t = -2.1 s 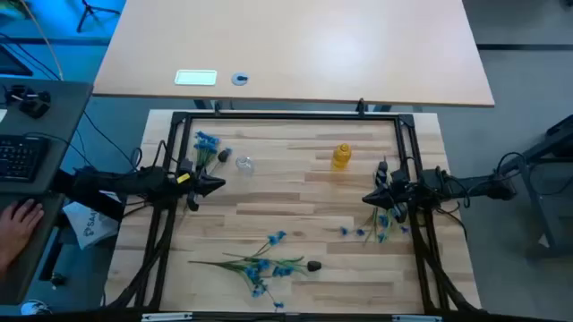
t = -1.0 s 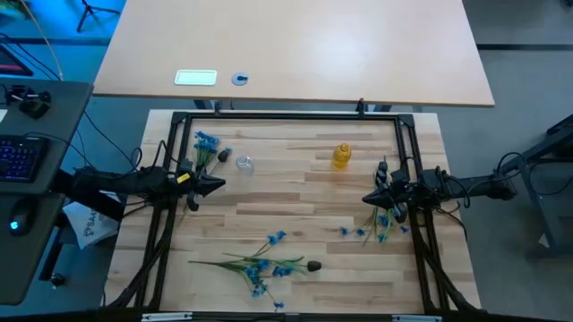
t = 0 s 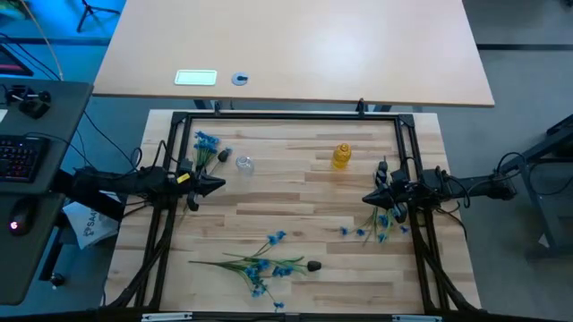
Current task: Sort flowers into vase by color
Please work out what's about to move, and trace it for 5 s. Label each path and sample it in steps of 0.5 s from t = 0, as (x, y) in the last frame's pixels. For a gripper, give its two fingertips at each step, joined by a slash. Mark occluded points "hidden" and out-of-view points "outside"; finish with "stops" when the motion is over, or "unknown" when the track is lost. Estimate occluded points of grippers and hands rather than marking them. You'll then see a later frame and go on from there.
robot's right gripper: (363, 200)/(363, 200) (363, 200)/(363, 200) (363, 200)/(363, 200) (373, 163)/(373, 163) (380, 135)/(380, 135) (350, 154)/(352, 154) (370, 198)/(379, 197) (368, 197)/(377, 197) (370, 200)/(379, 199) (373, 198)/(382, 198) (369, 197)/(378, 196)

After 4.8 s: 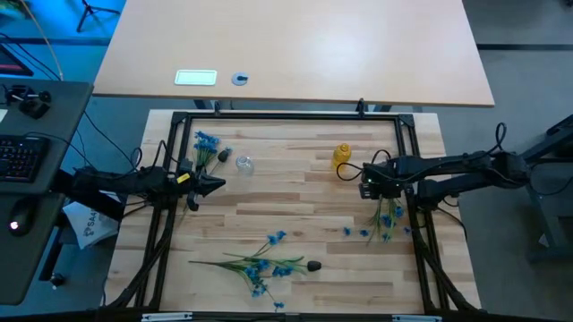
black tulip with leaves: (379, 200) (373, 198) (367, 197) (361, 183) (354, 145) (352, 112) (359, 101) (352, 103) (346, 117) (345, 121) (344, 122)
blue flower sprig: (382, 210) (377, 208) (372, 206) stops
robot's right gripper: (373, 197)/(382, 197) (364, 196)/(373, 196) (361, 194)/(370, 196) (365, 189)/(366, 189) (351, 161)/(351, 161) (345, 113)/(345, 113) (357, 104)/(357, 104) (348, 108)/(348, 108) (349, 115)/(351, 113) (351, 138)/(358, 129) (353, 182)/(355, 174)

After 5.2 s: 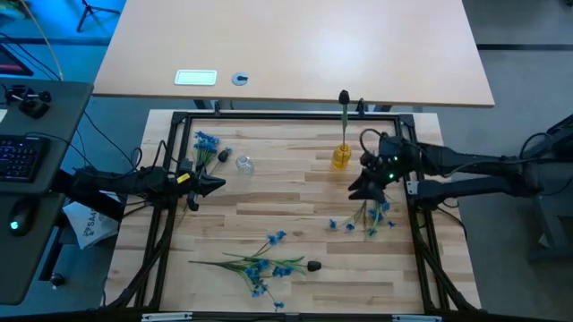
black tulip with leaves: (278, 263) (278, 263) (278, 263) (278, 263) (278, 263) (278, 263) (278, 263) (278, 264) (282, 257) (300, 224) (319, 175)
robot's left gripper: (225, 182)/(225, 182) (223, 177)/(223, 177) (212, 162)/(211, 162) (255, 198)/(255, 206) (286, 241)/(283, 252) (283, 253)/(280, 263) (282, 255)/(279, 265) (280, 256)/(277, 265) (280, 256)/(280, 256) (298, 218)/(298, 218) (332, 155)/(332, 155)
robot's right gripper: (348, 198)/(348, 190) (330, 185)/(327, 180) (314, 173)/(313, 169) (320, 180)/(319, 171) (340, 199)/(341, 185) (347, 199)/(349, 185) (341, 196)/(347, 184) (341, 194)/(346, 182) (342, 195)/(347, 182) (349, 171)/(351, 156) (371, 159)/(370, 141)

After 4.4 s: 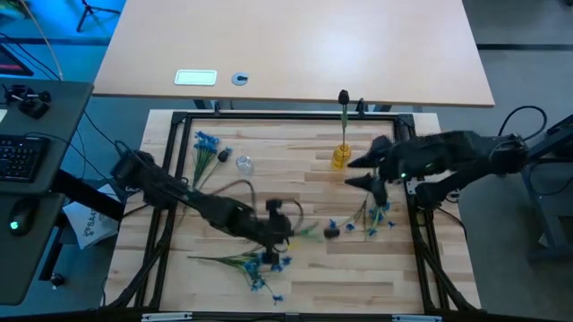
black tulip with leaves: (296, 234) (316, 185) (335, 135) (350, 96) (350, 96) (350, 101) (353, 109) (353, 118) (353, 126) stops
robot's left gripper: (294, 232)/(294, 232) (327, 165)/(327, 165) (346, 120)/(346, 120) (354, 104)/(354, 104) (354, 100)/(354, 100) (354, 105)/(354, 105) (355, 109)/(355, 109) (356, 114)/(356, 114) (353, 118)/(356, 123) (337, 121)/(342, 131) (292, 147)/(297, 156)
robot's right gripper: (344, 181)/(347, 167) (371, 156)/(370, 138) (369, 149)/(372, 130) (366, 131)/(375, 115) (357, 136)/(366, 120) (352, 140)/(361, 124) stops

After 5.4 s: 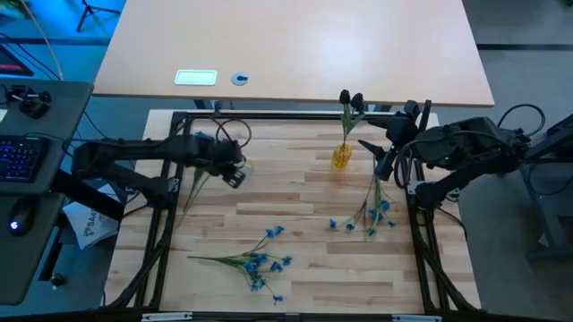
black tulip with bare stem: (205, 181) (205, 181) (217, 164) (229, 147) (254, 132) (330, 130) (344, 119) (344, 117) (345, 123) (345, 128) (343, 135)
robot's left gripper: (225, 167)/(232, 172) (212, 167)/(217, 171) (211, 168)/(216, 172) (215, 164)/(215, 164) (253, 115)/(253, 115) (333, 117)/(333, 117) (349, 106)/(349, 106) (349, 103)/(349, 103) (348, 109)/(348, 110) (344, 113)/(347, 123) (341, 114)/(346, 128)
robot's right gripper: (358, 141)/(367, 123) (358, 140)/(367, 123) (358, 140)/(367, 123) (359, 141)/(367, 124) (360, 135)/(371, 118) (365, 123)/(376, 105) (377, 117)/(387, 100) (377, 117)/(387, 100) (376, 118)/(387, 101) (375, 123)/(384, 106) (375, 123)/(384, 106)

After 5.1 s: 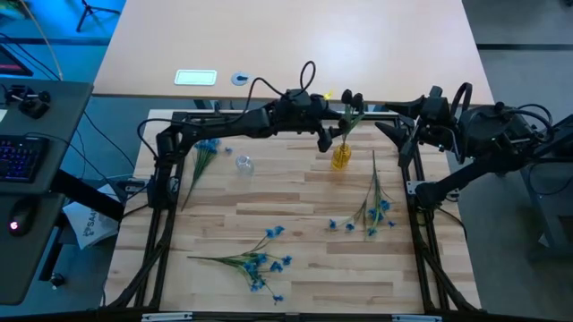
black tulip with bare stem: (343, 137) (338, 137) (335, 131) (334, 131) (334, 129) (334, 127) (336, 123) stops
blue flower sprig: (371, 205) (371, 205) (371, 205) (371, 205) (371, 205) (371, 205) (371, 205) (371, 205) (383, 216) (349, 211) (321, 182)
robot's left gripper: (341, 116)/(346, 130) (328, 129)/(331, 144) (287, 141)/(292, 154) (281, 158)/(287, 170) (272, 137)/(280, 148) (277, 135)/(283, 147) (265, 139)/(269, 152) (267, 129)/(272, 143) (275, 128)/(279, 140) (281, 144)/(278, 147) (262, 160)/(263, 167)
robot's right gripper: (375, 123)/(384, 106) (375, 124)/(384, 107) (374, 127)/(383, 110) (376, 156)/(388, 146) (383, 180)/(396, 181) (375, 166)/(388, 165) (368, 176)/(380, 174) (370, 184)/(382, 183) (370, 189)/(371, 189) (347, 187)/(347, 187) (309, 177)/(309, 177)

